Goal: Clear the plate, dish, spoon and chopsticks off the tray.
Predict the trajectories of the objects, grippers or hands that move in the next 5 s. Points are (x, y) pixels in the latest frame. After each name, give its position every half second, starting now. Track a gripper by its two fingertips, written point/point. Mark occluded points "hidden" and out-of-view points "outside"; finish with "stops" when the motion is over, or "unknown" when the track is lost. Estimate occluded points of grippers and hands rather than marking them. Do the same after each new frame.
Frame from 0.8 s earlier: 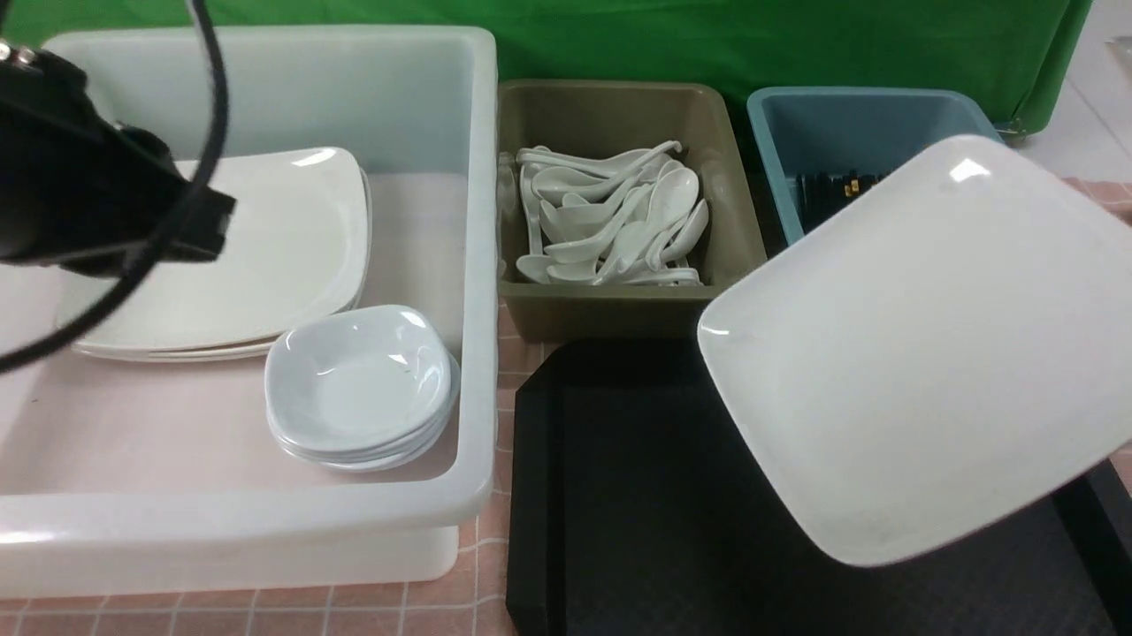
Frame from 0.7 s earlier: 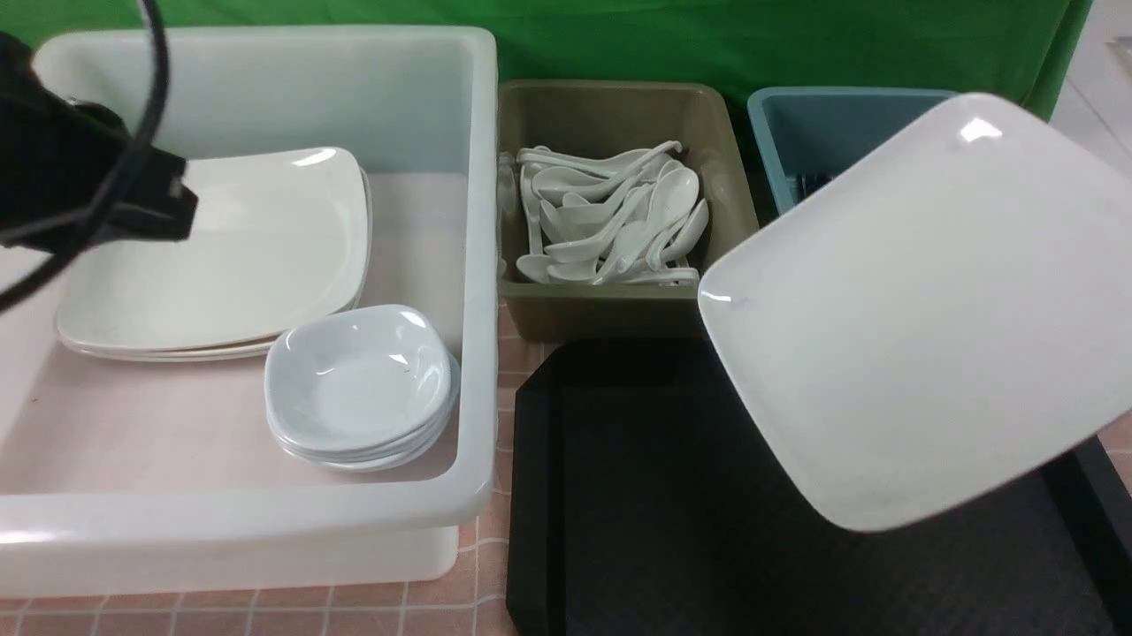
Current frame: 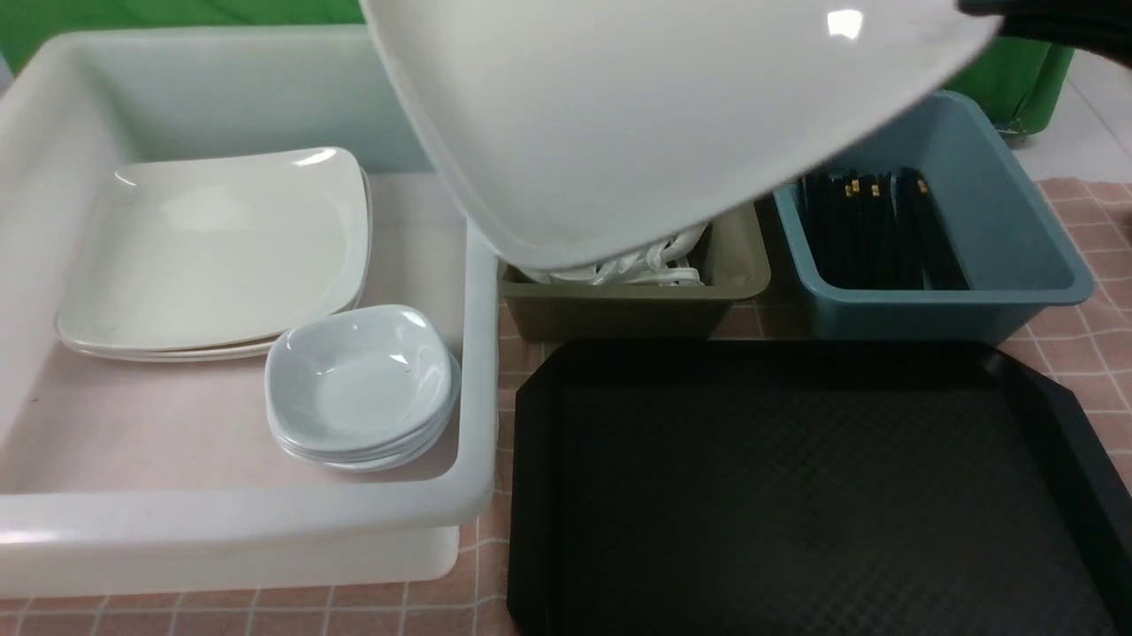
white rectangular plate: (651, 18) (297, 57) (172, 66) (177, 127) (195, 180) (212, 247) stops
robot's left gripper: outside outside outside outside outside outside outside outside (324, 104)/(329, 106) (369, 78)/(374, 79) (361, 77)/(367, 78)
robot's right gripper: outside (517, 43)/(527, 55) (353, 109)/(362, 121) (332, 165)/(340, 176) (326, 168)/(349, 196) (309, 155)/(337, 181) outside outside outside outside outside

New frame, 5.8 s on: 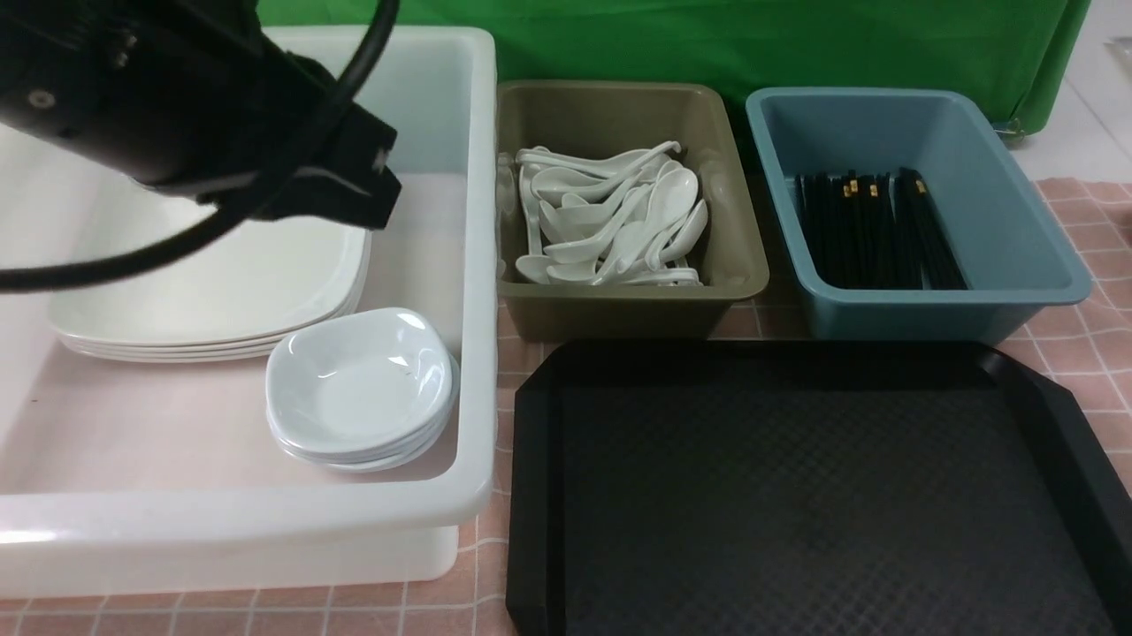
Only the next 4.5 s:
robot's left gripper: (369, 197)/(374, 198) (290, 222)/(295, 224) (187, 270)/(193, 271) (173, 340)/(179, 343) (34, 421)/(40, 423) outside (27, 563)/(33, 563) outside stops

